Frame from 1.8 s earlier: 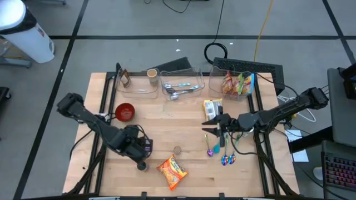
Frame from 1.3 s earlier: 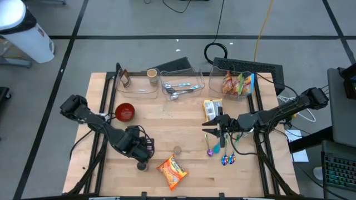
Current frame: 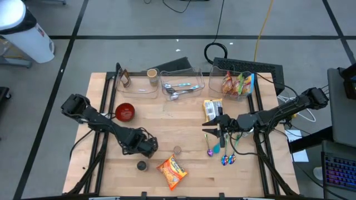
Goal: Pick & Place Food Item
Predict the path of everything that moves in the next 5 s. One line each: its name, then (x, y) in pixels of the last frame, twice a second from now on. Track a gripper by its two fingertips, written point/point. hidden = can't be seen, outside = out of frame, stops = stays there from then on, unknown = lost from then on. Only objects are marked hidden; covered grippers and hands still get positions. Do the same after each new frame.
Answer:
purple-label spice jar: (149, 147) (149, 147) (149, 147) (164, 131) (179, 116) (191, 103) (194, 100) (198, 99) (200, 99) stops
robot's left gripper: (137, 150)/(149, 147) (136, 150)/(147, 148) (139, 150)/(147, 148) (156, 143)/(162, 144) (181, 126)/(186, 130) (191, 102)/(195, 107) (194, 99)/(198, 105) (197, 97)/(200, 102) (201, 99)/(204, 105) stops
robot's right gripper: (202, 129)/(202, 125) (202, 129)/(202, 125) (202, 129)/(202, 125) (204, 125)/(203, 121) (204, 116)/(202, 110) (199, 113)/(197, 107) (197, 110)/(194, 104) (197, 110)/(194, 104) (197, 112)/(194, 106) stops

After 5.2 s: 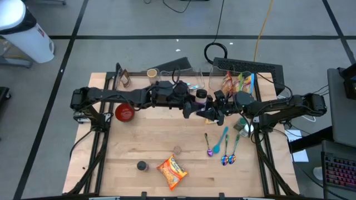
purple-label spice jar: (201, 101) (199, 106) (199, 109) (199, 109) (199, 109) (198, 108) (189, 101) (159, 87) (134, 78) hidden hidden
robot's left gripper: (202, 99)/(205, 105) (201, 97)/(204, 104) (197, 94)/(200, 101) (199, 98)/(202, 105) (200, 98)/(202, 103) (200, 98)/(202, 103) (192, 90)/(194, 95) (158, 76)/(162, 81) (124, 70)/(131, 73) (127, 78)/(134, 79) (125, 73)/(132, 73)
robot's right gripper: (197, 113)/(194, 109) (196, 118)/(194, 113) (196, 119)/(194, 115) (196, 119)/(194, 115) (196, 119)/(194, 115) (197, 120)/(194, 114) (199, 113)/(195, 108) (201, 102)/(197, 99) (199, 96)/(197, 93) (199, 87)/(199, 85) (199, 89)/(200, 87)

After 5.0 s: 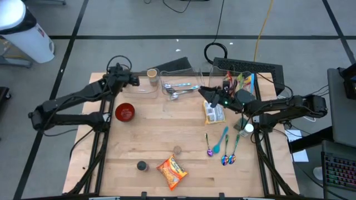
purple-label spice jar: hidden (135, 80) (141, 78) (144, 78) stops
robot's left gripper: (125, 73)/(132, 73) (130, 70)/(137, 70) (137, 72)/(144, 72) (140, 72)/(146, 73) (139, 72)/(145, 72) (139, 72)/(146, 72) (139, 70)/(147, 71) (140, 70)/(147, 70) (138, 61)/(146, 63) (142, 61)/(145, 66) (150, 87)/(148, 93)
robot's right gripper: (199, 89)/(200, 87) (200, 84)/(203, 81) (200, 84)/(203, 82) (199, 85)/(202, 82) (199, 85)/(202, 82) (199, 85)/(202, 82) (199, 86)/(202, 83) (199, 86)/(202, 83) (199, 85)/(202, 83) (200, 83)/(202, 81) (199, 82)/(200, 77)

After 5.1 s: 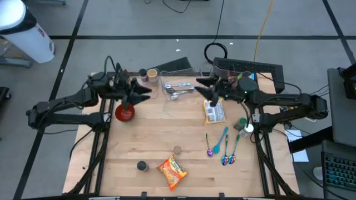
yellow and white snack bag: (214, 111) (214, 111) (214, 111) (213, 111) (210, 111) (202, 107) (192, 101) (189, 100) (189, 105) stops
robot's left gripper: (152, 91)/(150, 97) (164, 106)/(163, 113) (174, 112)/(173, 119) (175, 108)/(174, 115) (175, 108)/(174, 115) (175, 108)/(174, 115) (173, 99)/(174, 103) (170, 89)/(172, 91) (177, 94)/(178, 96) stops
robot's right gripper: (195, 87)/(196, 80) (204, 109)/(209, 104) (218, 113)/(226, 111) (217, 111)/(224, 110) (216, 109)/(217, 109) (203, 104)/(203, 104) (194, 96)/(194, 96) (192, 101)/(192, 101) (192, 102)/(192, 102) stops

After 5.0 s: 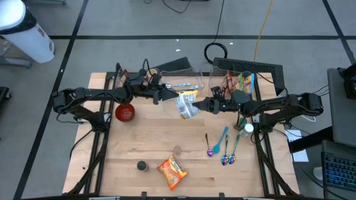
yellow and white snack bag: (187, 104) (188, 96) (181, 102) (179, 104) (177, 103) (177, 103) (177, 104) (178, 103) (178, 99) (180, 87) (194, 72)
robot's left gripper: (179, 96)/(179, 96) (179, 95)/(179, 95) (179, 95)/(179, 95) (177, 96)/(177, 96) (175, 98)/(175, 98) (175, 99)/(175, 99) (175, 99)/(175, 99) (175, 99)/(175, 99) (176, 94)/(176, 95) (176, 75)/(175, 80) (161, 61)/(161, 67)
robot's right gripper: (192, 104)/(192, 103) (197, 94)/(195, 93) (209, 78)/(204, 75) (189, 88)/(187, 82) (177, 103)/(175, 96) (179, 104)/(178, 98) (178, 101)/(178, 99) (179, 100)/(179, 100) (179, 98)/(179, 98) (180, 88)/(180, 88) (195, 64)/(195, 64)

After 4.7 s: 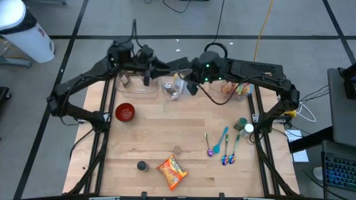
yellow and white snack bag: (181, 82) (202, 65) (215, 64) (222, 71) (224, 78) (224, 78) (224, 79) (224, 81) stops
robot's left gripper: (170, 68)/(170, 73) (157, 61)/(158, 65) (155, 63)/(156, 68) (155, 66)/(155, 70) (155, 66)/(155, 70) (155, 66)/(155, 71) (155, 66)/(155, 70) (155, 66)/(156, 71) (156, 69)/(157, 74) stops
robot's right gripper: (184, 78)/(184, 78) (201, 60)/(201, 60) (213, 60)/(213, 60) (222, 67)/(222, 67) (223, 73)/(223, 73) (226, 69)/(226, 69) (224, 71)/(224, 71) (225, 75)/(225, 75) (225, 77)/(225, 77) stops

